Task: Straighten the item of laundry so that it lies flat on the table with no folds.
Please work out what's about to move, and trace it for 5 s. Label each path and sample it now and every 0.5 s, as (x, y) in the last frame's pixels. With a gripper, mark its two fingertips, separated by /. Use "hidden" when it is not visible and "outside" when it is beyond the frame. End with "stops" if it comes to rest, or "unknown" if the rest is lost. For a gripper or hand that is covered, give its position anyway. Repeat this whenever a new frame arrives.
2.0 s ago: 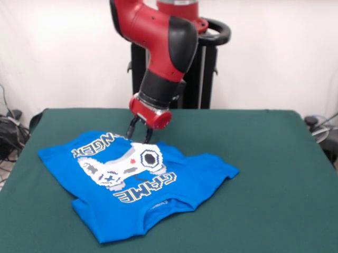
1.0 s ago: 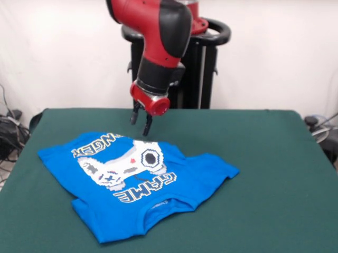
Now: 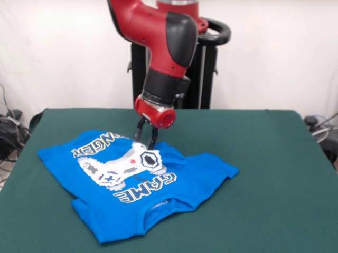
blue printed T-shirt: (132, 181) (132, 181) (134, 180) (139, 172) (138, 162) (134, 161) (132, 161) (132, 161) (132, 163) stops
gripper: (149, 147)/(140, 140) (149, 151)/(140, 144) (151, 144)/(151, 144) (159, 128)/(159, 128) (152, 116)/(152, 116) (138, 129)/(138, 129) (138, 129)/(138, 129) (138, 129)/(137, 128) (142, 135)/(139, 132) (138, 138)/(134, 136) (133, 137)/(133, 137)

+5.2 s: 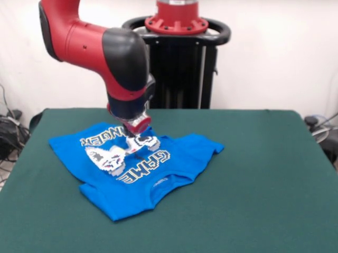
gripper: (131, 135)/(131, 135) (136, 139)/(125, 130) (137, 140)/(126, 132) (139, 154)/(127, 146) (134, 168)/(122, 160) (133, 168)/(121, 160) (132, 168)/(120, 160) (137, 169)/(125, 160) (148, 182)/(135, 172) (153, 193)/(139, 184) (150, 193)/(140, 186)

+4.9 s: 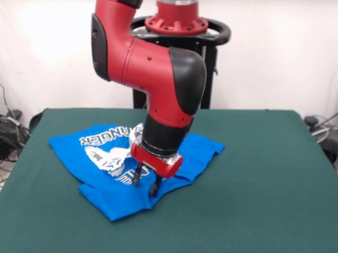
blue printed T-shirt: (130, 164) (130, 165) (130, 166) (130, 166) (132, 167) (142, 173) (152, 186) (158, 194) (166, 201) (174, 207) (180, 208)
gripper: (150, 193)/(140, 186) (143, 192)/(143, 192) (144, 193)/(144, 193) (144, 194)/(144, 194) (149, 195)/(149, 195) (167, 209)/(167, 209) (186, 226)/(186, 226) (201, 234)/(201, 234) (217, 246)/(217, 246) outside/(222, 249) (246, 250)/(228, 238)

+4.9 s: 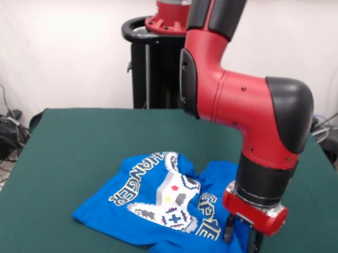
blue printed T-shirt: (181, 209) (176, 207) (171, 202) (170, 202) (172, 203) (183, 205) (208, 206) (232, 207) (236, 206) (233, 205) (232, 205)
gripper: outside/(230, 245) (234, 227)/(218, 215) (207, 203)/(194, 191) (193, 213)/(181, 202) (208, 219)/(195, 208) (233, 219)/(219, 207) (266, 217)/(251, 207) (291, 217)/(274, 207) (287, 214)/(277, 207) (274, 210)/(272, 209) (281, 214)/(266, 203)

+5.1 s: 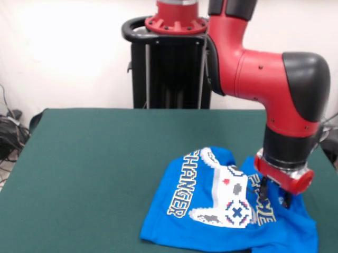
gripper: (282, 212)/(266, 201) (271, 187)/(256, 176) (262, 169)/(247, 160) (217, 178)/(205, 167) (185, 181)/(174, 170) (155, 166)/(145, 157) (152, 167)/(141, 159) (145, 162)/(134, 154) (139, 147)/(128, 138) (138, 153)/(127, 144) (158, 157)/(146, 149)

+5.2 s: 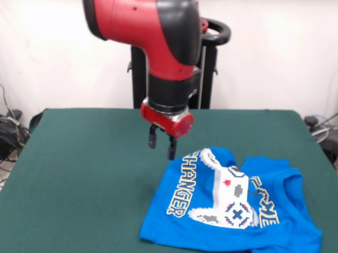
gripper: (170, 156)/(157, 148) (179, 152)/(165, 145) (177, 149)/(163, 142) (183, 151)/(169, 144) (200, 156)/(185, 148) (214, 146)/(199, 139) (206, 142)/(192, 135) (191, 132)/(178, 124) (195, 130)/(182, 122) (212, 131)/(199, 124) (230, 140)/(216, 133)

